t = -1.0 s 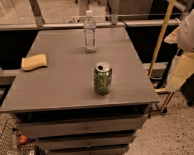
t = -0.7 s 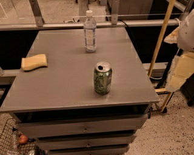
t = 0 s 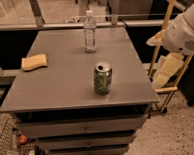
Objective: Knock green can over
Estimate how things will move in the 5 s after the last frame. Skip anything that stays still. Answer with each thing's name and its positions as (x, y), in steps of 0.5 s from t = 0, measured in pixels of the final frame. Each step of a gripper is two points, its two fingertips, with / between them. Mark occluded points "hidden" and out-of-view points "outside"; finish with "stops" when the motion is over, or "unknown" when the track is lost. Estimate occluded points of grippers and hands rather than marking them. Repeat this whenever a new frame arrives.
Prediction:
green can: (103, 78) (103, 78) (103, 78) (103, 78) (103, 78) (103, 78) (101, 79) (100, 77) (100, 69) (97, 73) (95, 85)
robot gripper: (147, 43)/(154, 87) (134, 51)/(143, 90) (124, 58)/(133, 94) (117, 63)/(127, 95) (111, 64)/(121, 96) (105, 65)/(113, 95) (100, 69)/(104, 92) (98, 70)/(100, 86) (98, 63)/(101, 79) (96, 68)/(101, 83) (96, 79)/(99, 94)

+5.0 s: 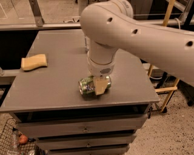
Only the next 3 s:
green can: (95, 85) (96, 85) (96, 86) (97, 87) (98, 88) (99, 91) (100, 93)
robot gripper: (96, 79)/(99, 94) (97, 80)/(100, 95) (97, 80)/(101, 96) (98, 79)/(102, 97) (101, 76)/(106, 98) (106, 72)/(112, 99) (110, 67)/(119, 99)

